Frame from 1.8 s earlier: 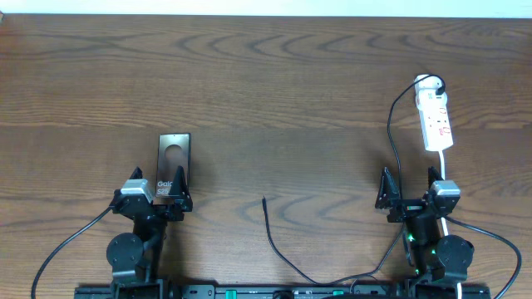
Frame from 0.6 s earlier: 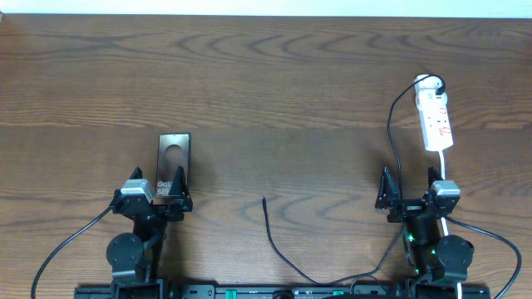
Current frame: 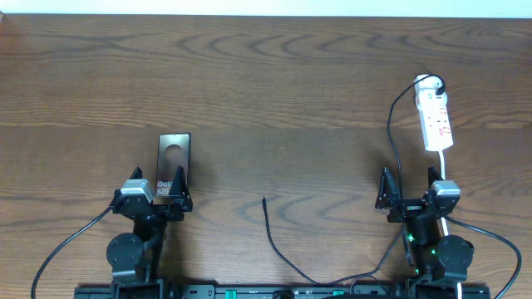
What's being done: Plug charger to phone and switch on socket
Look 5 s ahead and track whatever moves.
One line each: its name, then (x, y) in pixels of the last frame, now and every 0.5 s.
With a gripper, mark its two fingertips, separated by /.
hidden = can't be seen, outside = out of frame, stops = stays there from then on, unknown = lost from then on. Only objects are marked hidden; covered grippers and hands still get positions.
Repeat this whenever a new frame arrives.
robot's left gripper: (144, 170)/(181, 169) (144, 170)/(181, 169) (144, 170)/(181, 169) (142, 170)/(179, 168) (142, 170)/(179, 168) (136, 158)/(178, 160) (129, 125)/(172, 123) (154, 141)/(172, 139) (144, 144)/(185, 138) (146, 152)/(186, 147) (152, 159)/(190, 155)

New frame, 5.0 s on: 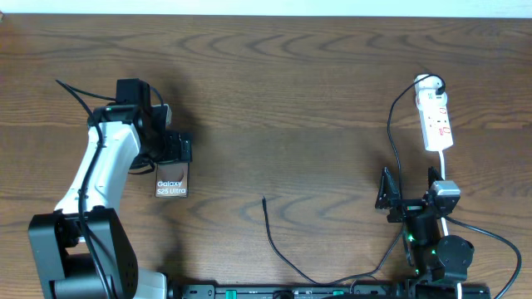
robot's left gripper: (152, 159)/(190, 155) (152, 163)/(189, 159) (154, 159)/(192, 157) (156, 168)/(193, 165) (157, 164)/(193, 162) (157, 164)/(193, 161) (157, 168)/(193, 166) stops

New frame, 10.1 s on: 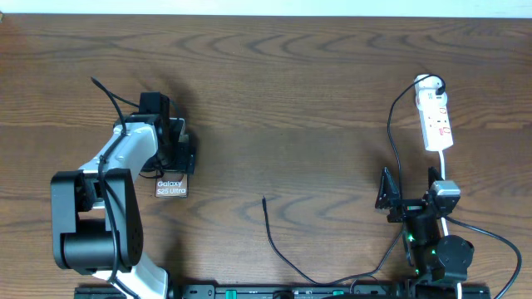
Galaxy smartphone: (173, 165) (172, 165) (171, 165) (171, 165) (172, 165) (172, 165) (173, 165) (176, 163) (187, 155) (205, 144) (225, 138)
robot's left gripper: (160, 166)/(190, 168) (161, 166)/(188, 168) (162, 166)/(188, 168) (162, 166)/(188, 168) (162, 166)/(188, 168) (162, 169)/(188, 171) (163, 167)/(189, 168) (163, 164)/(189, 165) (176, 161)/(201, 161) (194, 147)/(216, 142) (220, 147)/(233, 128)

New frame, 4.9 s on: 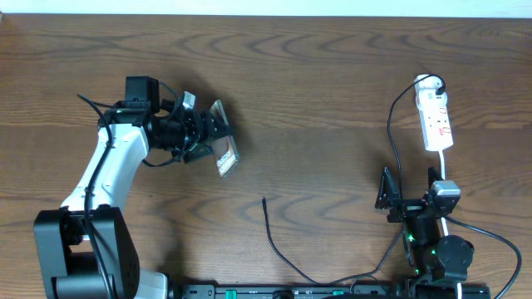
Galaxy smartphone: (223, 139) (236, 137) (237, 137) (237, 137) (237, 137) (236, 137) (229, 137) (223, 136) (221, 139) (226, 146) (232, 154)
robot's left gripper: (215, 146)/(230, 131) (231, 148)/(238, 122) (234, 148)/(238, 120) (234, 148)/(238, 120) (234, 149)/(238, 120) (234, 147)/(238, 118) (231, 139)/(235, 111) (221, 142)/(227, 115) (213, 149)/(220, 122) (210, 160)/(220, 134) (221, 164)/(232, 138)
robot's right gripper: (386, 169)/(429, 168) (386, 169)/(429, 168) (386, 169)/(429, 168) (386, 169)/(429, 168) (386, 169)/(429, 168) (386, 169)/(429, 168) (379, 169)/(420, 162) (359, 166)/(387, 159) (326, 148)/(335, 141) (296, 150)/(302, 155) (259, 164)/(274, 174)

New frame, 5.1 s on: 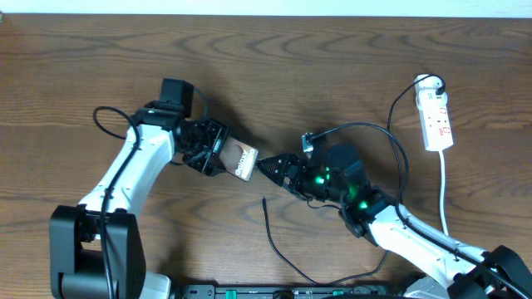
Galaxy smartphone: (233, 155) (252, 165) (262, 169) (268, 172) (270, 172) (270, 172) (271, 170) (283, 145) (295, 120) (290, 117) (282, 118)
robot's left gripper: (225, 165)/(236, 140) (244, 175)/(257, 149) (256, 178)/(270, 153) (262, 182)/(276, 156) (263, 181)/(277, 155) (264, 181)/(278, 155) (264, 181)/(278, 156) (252, 174)/(271, 142) (237, 119)/(249, 91) (232, 97)/(239, 72) (235, 109)/(238, 85)
robot's right gripper: (258, 164)/(274, 175) (259, 166)/(274, 175) (263, 171)/(278, 177) (267, 172)/(277, 176) (269, 174)/(277, 176) (272, 174)/(276, 175) (273, 174)/(273, 174) (278, 168)/(278, 168) (297, 126)/(297, 126) (306, 111)/(306, 111) (286, 120)/(286, 120)

